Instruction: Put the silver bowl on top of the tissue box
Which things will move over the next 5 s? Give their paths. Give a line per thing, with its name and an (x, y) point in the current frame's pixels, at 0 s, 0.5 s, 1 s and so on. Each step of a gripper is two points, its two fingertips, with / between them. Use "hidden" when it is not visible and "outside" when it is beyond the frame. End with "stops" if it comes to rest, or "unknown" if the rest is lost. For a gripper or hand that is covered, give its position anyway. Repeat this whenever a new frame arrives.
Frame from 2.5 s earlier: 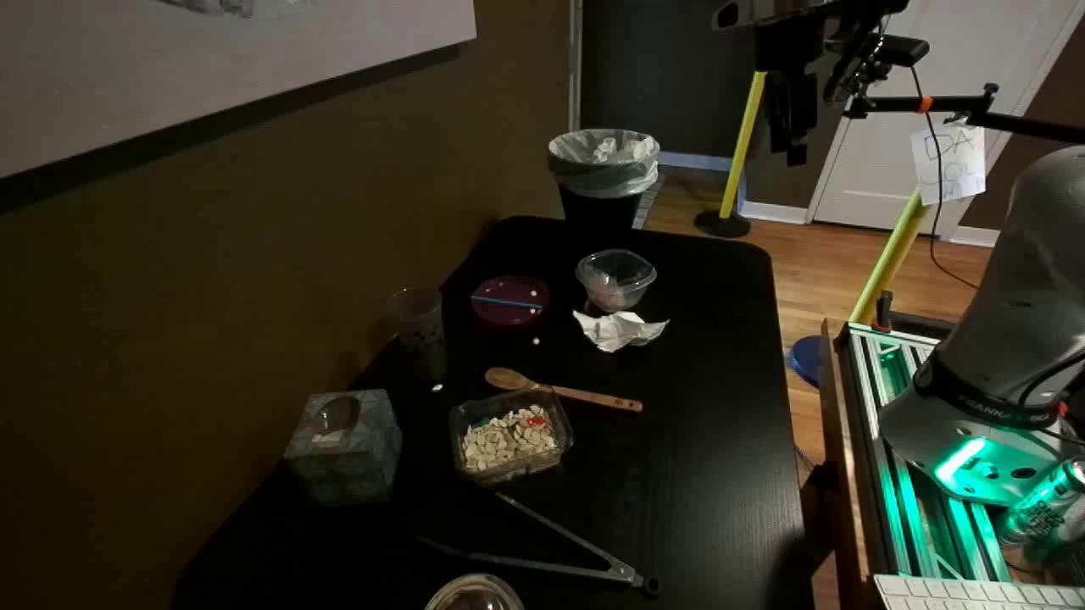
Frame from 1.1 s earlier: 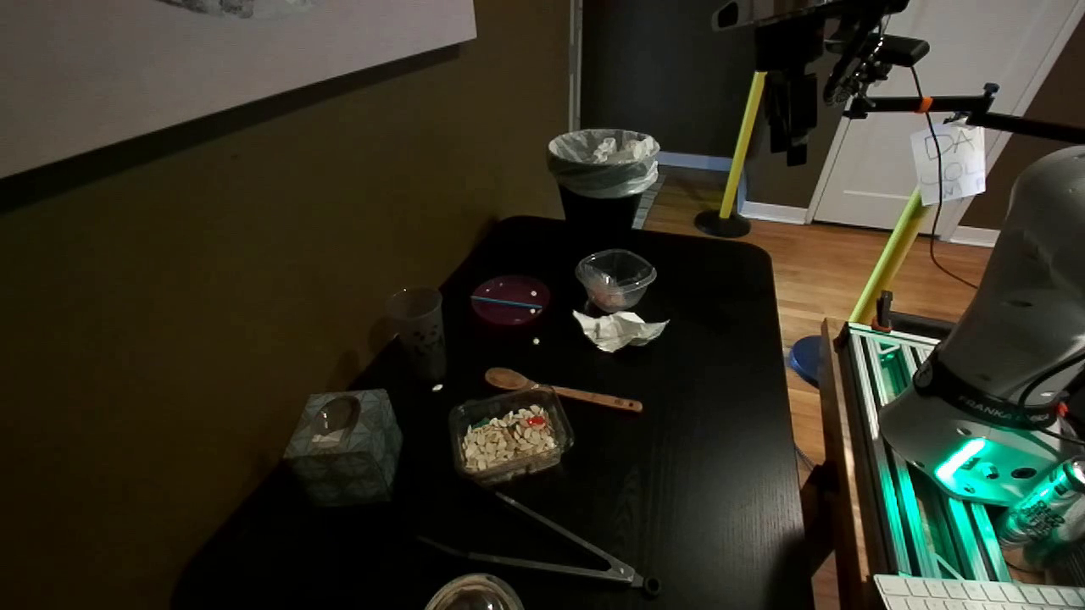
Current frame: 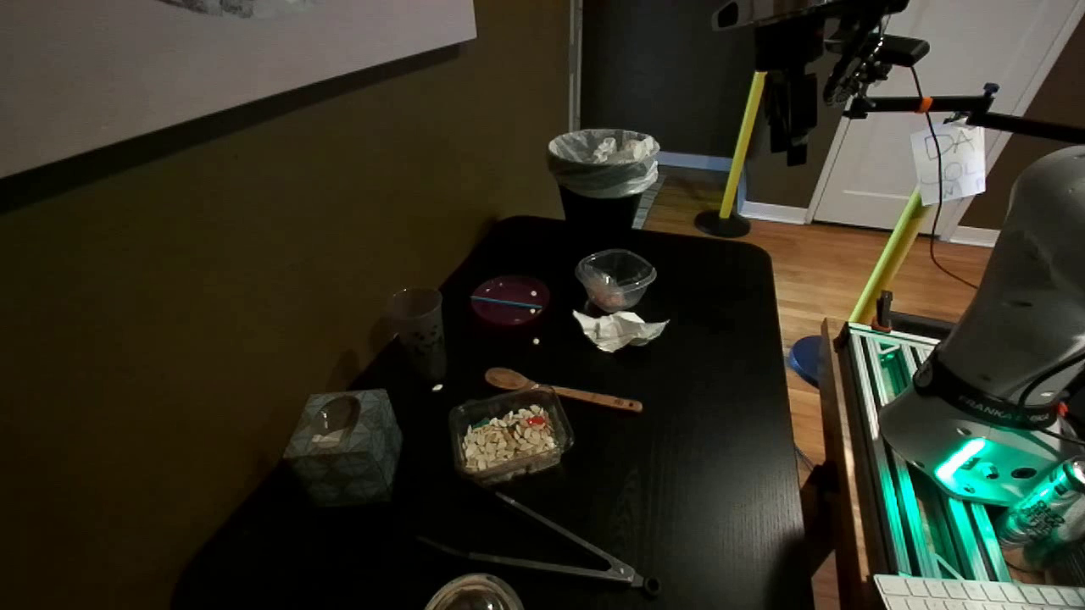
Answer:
gripper: (780, 151)/(796, 164) (780, 151)/(796, 164) (780, 151)/(796, 164) (780, 151)/(796, 164) (780, 151)/(796, 164) (780, 151)/(796, 164) (780, 151)/(796, 164) (727, 187)/(745, 207) (642, 282)/(652, 320) (637, 285)/(647, 323) (578, 338)/(589, 382)

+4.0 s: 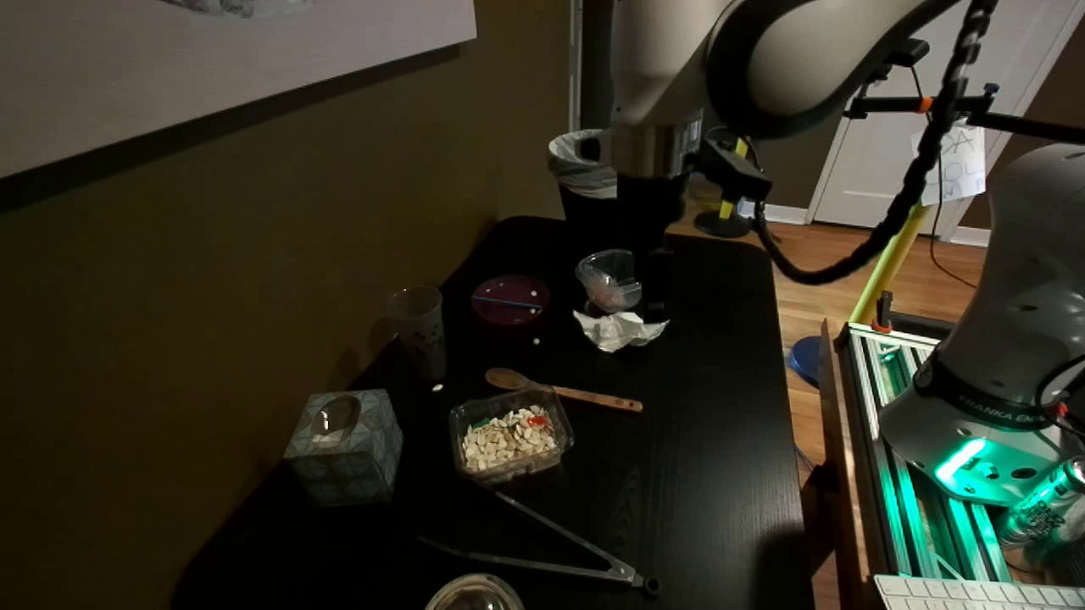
gripper: (642, 282)/(652, 320) (637, 285)/(647, 323) (578, 338)/(589, 382) (518, 451)/(545, 506) (507, 463)/(532, 519) (487, 488)/(491, 550) (478, 523)/(475, 586) (471, 552)/(467, 600) (455, 563)/(451, 593) (447, 555)/outside (443, 573)/(441, 594)

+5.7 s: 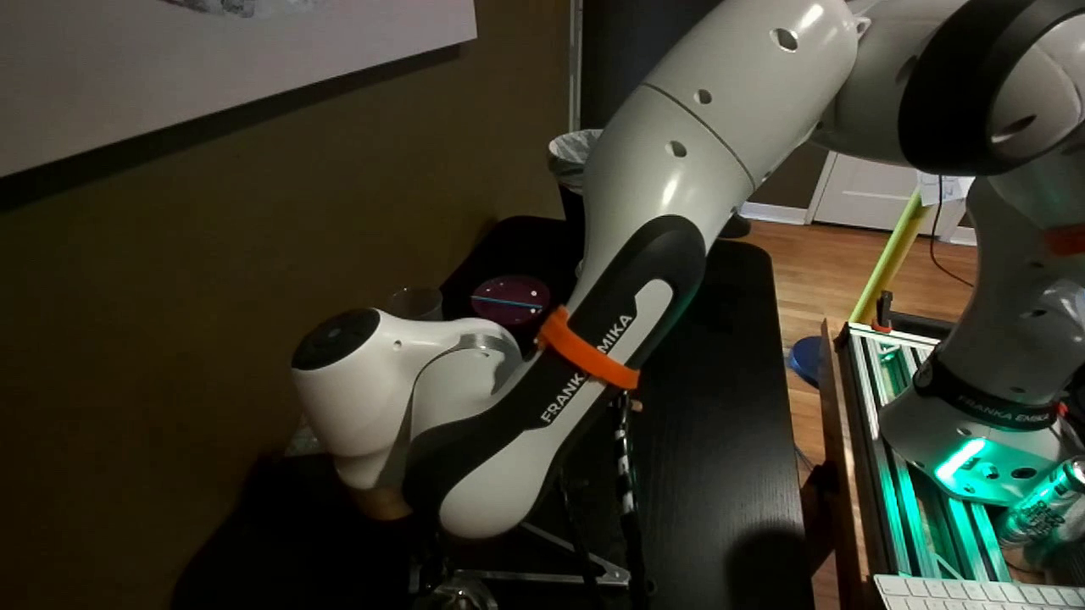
silver bowl: (453, 605) (439, 575) (426, 546) (404, 513) (368, 436) (339, 375) (331, 393) (318, 394) (310, 354) (323, 365) (319, 396)
gripper: (447, 567)/(447, 569) (426, 533)/(426, 534) (418, 485)/(418, 487) (434, 472)/(433, 473) (388, 386)/(387, 387) (377, 312)/(376, 313) (368, 366)/(366, 367) (364, 356)/(363, 357) (361, 330)/(359, 330) (374, 339)/(372, 339) (371, 364)/(369, 364)

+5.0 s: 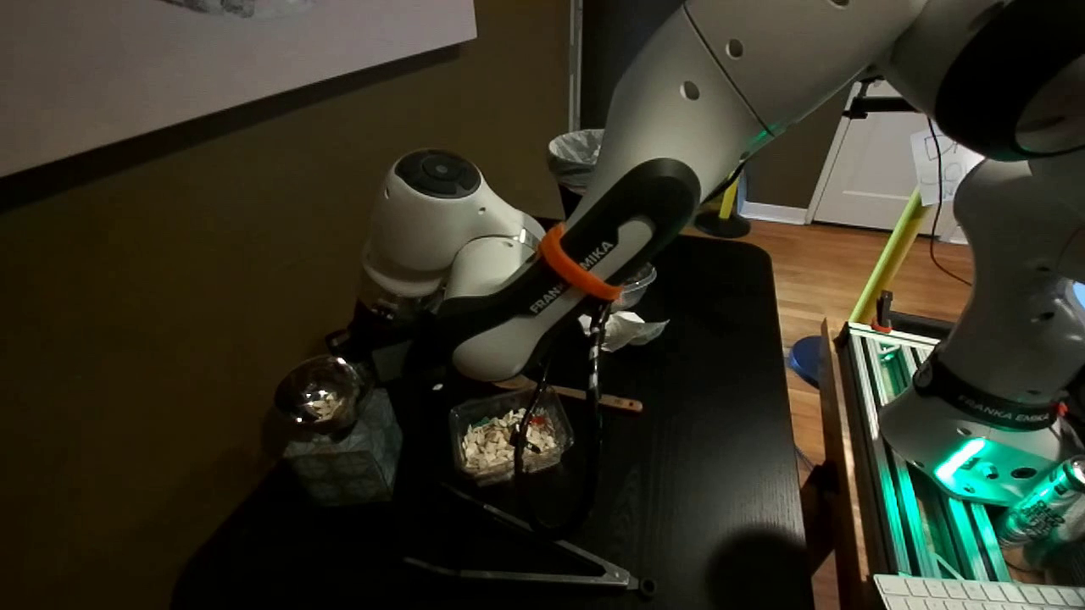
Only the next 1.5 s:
gripper: (371, 364)/(369, 364) (372, 371)/(371, 372) (369, 379)/(363, 381) (379, 360)/(340, 377)

